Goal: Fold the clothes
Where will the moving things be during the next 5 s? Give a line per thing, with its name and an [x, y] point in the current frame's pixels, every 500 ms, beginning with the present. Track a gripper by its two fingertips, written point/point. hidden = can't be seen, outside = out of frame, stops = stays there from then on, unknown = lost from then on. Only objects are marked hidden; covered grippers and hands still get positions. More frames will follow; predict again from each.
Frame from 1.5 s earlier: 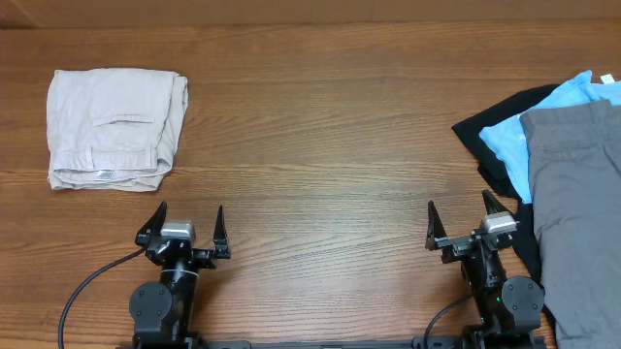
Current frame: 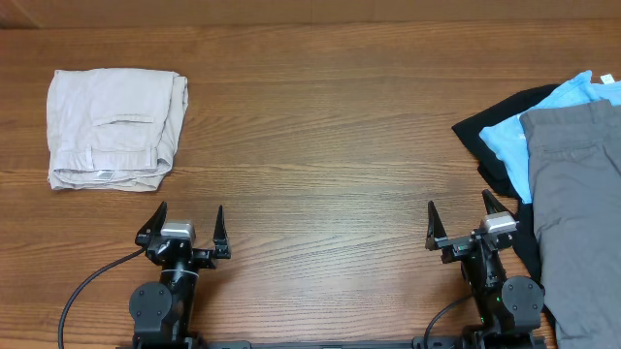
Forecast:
robot's right gripper: [429, 204]/[481, 192] [429, 204]/[481, 192] [429, 204]/[481, 192] [441, 199]/[494, 187] [495, 161]/[564, 159] [506, 84]/[568, 92] [535, 105]/[582, 111] [535, 110]/[570, 116] [522, 126]/[553, 132] [519, 127]/[549, 132] [523, 132]/[546, 136]

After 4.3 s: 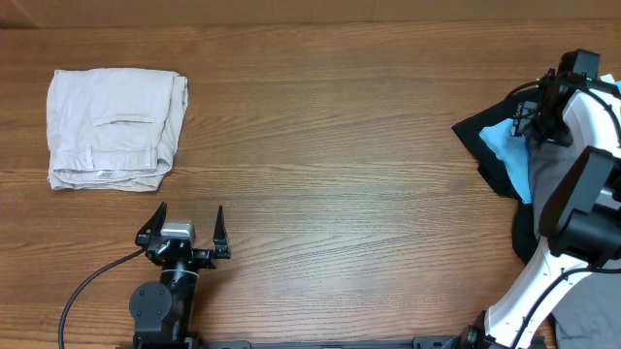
gray shorts: [584, 231] [584, 231] [584, 231] [585, 227] [560, 207] [456, 174] [381, 181] [366, 183] [362, 183] stops
robot's right gripper: [517, 131]/[549, 136] [520, 129]/[548, 134] [535, 134]/[536, 134] [548, 116]/[549, 116] [515, 89]/[516, 89] [353, 81]/[356, 81] [270, 141]/[273, 140] [251, 149]/[271, 143] [395, 117]/[396, 117] [479, 145]/[479, 145] [506, 157]/[506, 158]

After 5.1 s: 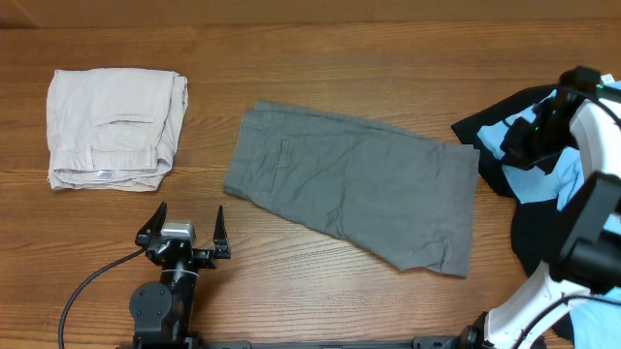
gray shorts: [361, 183] [361, 183] [361, 183] [361, 183] [361, 183] [361, 183] [358, 180] [355, 177] [350, 173] [343, 169] [343, 169]
robot's right gripper: [500, 163]/[500, 163] [490, 160]/[490, 160] [485, 160]/[485, 160] [496, 136]/[496, 136] [510, 114]/[510, 114] [514, 107]/[517, 110] [453, 159]/[453, 159] [460, 173]/[460, 173] [438, 137]/[438, 137] [440, 97]/[453, 101] [438, 85]/[488, 98]

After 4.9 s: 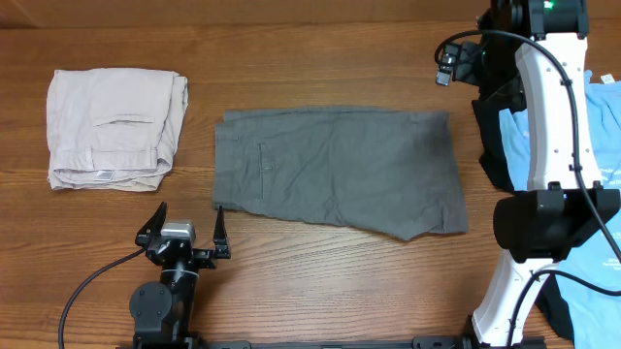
robot's left gripper: [167, 204]/[220, 207] [167, 203]/[220, 206] [141, 179]/[205, 187] [140, 95]/[202, 102] [184, 117]/[184, 117] [182, 131]/[182, 131] [181, 138]/[181, 138] [169, 135]/[169, 135] [177, 99]/[178, 99] [199, 122]/[218, 117] [202, 124]/[227, 121]

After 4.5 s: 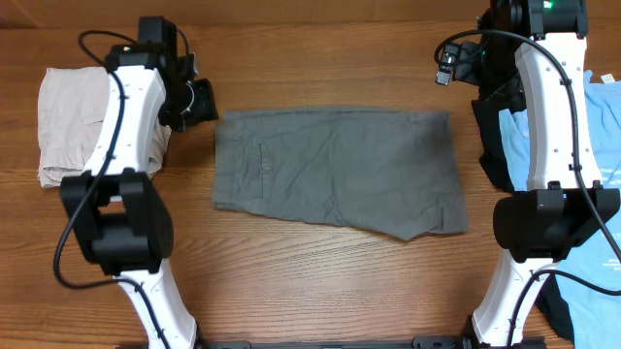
robot's left gripper: [199, 122]/[218, 117] [202, 124]/[227, 121] [205, 129]/[235, 131] [211, 127]/[238, 130] [223, 129]/[237, 131] [223, 132]/[236, 133] [252, 136]/[254, 136] stops
robot's right gripper: [438, 84]/[488, 97] [438, 84]/[488, 97] [438, 84]/[488, 97] [438, 84]/[488, 97] [438, 84]/[488, 97] [438, 84]/[488, 97] [438, 84]/[488, 97] [438, 84]/[488, 97] [438, 81]/[488, 92] [436, 107]/[463, 101] [424, 116]/[446, 105]

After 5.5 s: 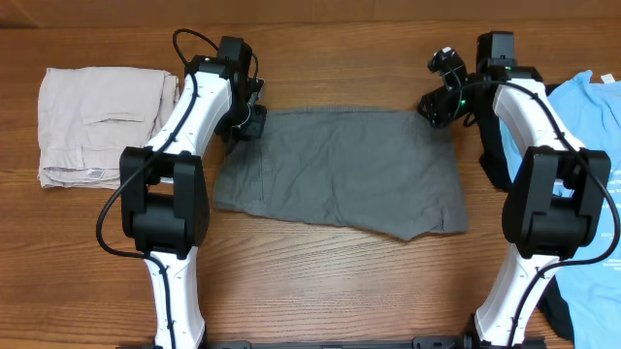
gray shorts: [344, 169] [344, 169] [344, 169] [344, 170] [344, 170] [344, 170] [344, 174] [344, 175] [342, 176] [338, 180] [336, 181]
robot's left gripper: [247, 136]/[249, 136] [247, 135]/[249, 135] [247, 135]/[249, 135] [247, 135]/[249, 135] [247, 135]/[249, 135] [247, 135]/[247, 135] [236, 141]/[237, 141] [237, 149]/[237, 149] [252, 195]/[252, 195] [249, 233]/[249, 233] [246, 236]/[247, 236]
robot's right gripper: [419, 111]/[441, 98] [415, 122]/[428, 114] [418, 116]/[431, 109] [419, 120]/[432, 114] [419, 119]/[430, 113] [424, 124]/[424, 124] [428, 142]/[428, 142] [424, 157]/[424, 157] [436, 192]/[436, 192] [438, 235]/[438, 235] [432, 231]/[432, 231]

